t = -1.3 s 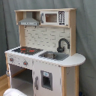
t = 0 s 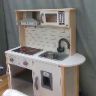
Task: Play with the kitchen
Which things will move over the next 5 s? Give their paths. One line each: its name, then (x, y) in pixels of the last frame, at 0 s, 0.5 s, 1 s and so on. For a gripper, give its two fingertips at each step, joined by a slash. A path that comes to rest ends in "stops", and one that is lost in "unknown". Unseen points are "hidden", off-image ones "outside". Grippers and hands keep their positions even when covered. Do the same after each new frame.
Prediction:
white robot gripper: (3, 68)/(2, 80) (5, 67)/(4, 78) (7, 65)/(7, 76) (9, 64)/(9, 74) (11, 65)/(11, 74) (13, 67)/(12, 76) (15, 69)/(14, 78) (15, 69)/(15, 79) (16, 70)/(15, 79) (17, 71)/(16, 80) (17, 72)/(17, 82)

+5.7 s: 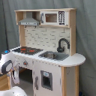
white toy oven door with window: (10, 80) (9, 80) (7, 81) (5, 81) (4, 81) (3, 81) (2, 81) (2, 81) (2, 81) stops
white robot gripper: (18, 74)/(19, 83) (15, 75)/(16, 85) (10, 77)/(12, 86) (7, 76)/(9, 85) (5, 75)/(6, 84) (4, 74)/(6, 84) (3, 74)/(5, 84) (3, 73)/(5, 84) (2, 73)/(5, 83) (1, 72)/(4, 83) (1, 72)/(3, 82)

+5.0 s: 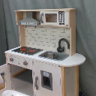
white robot gripper: (1, 72)/(3, 82) (0, 71)/(3, 81) (0, 70)/(3, 80) (0, 66)/(3, 76) (0, 63)/(2, 72) outside outside outside outside outside outside

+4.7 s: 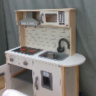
white robot gripper: outside outside outside outside (0, 61)/(1, 69) (0, 56)/(2, 64) (0, 53)/(3, 60) (0, 50)/(5, 58) (2, 47)/(6, 54) (3, 45)/(7, 52) (5, 45)/(8, 53)

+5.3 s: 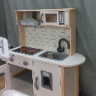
white robot gripper: (12, 47)/(13, 55) (20, 46)/(20, 55) (27, 46)/(25, 55) (32, 45)/(29, 54) (35, 43)/(32, 51) (38, 41)/(35, 49) (38, 41)/(35, 48) (37, 42)/(34, 49) (36, 44)/(34, 51) (35, 44)/(34, 51) (35, 45)/(35, 51)

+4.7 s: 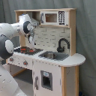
white robot gripper: (35, 44)/(34, 51) (35, 45)/(36, 51) (35, 45)/(37, 51) (36, 46)/(40, 51) (41, 48)/(45, 53) (44, 51)/(50, 54) (49, 53)/(55, 55) (53, 54)/(60, 56) (53, 55)/(60, 58) (52, 56)/(59, 59) (52, 57)/(58, 59)

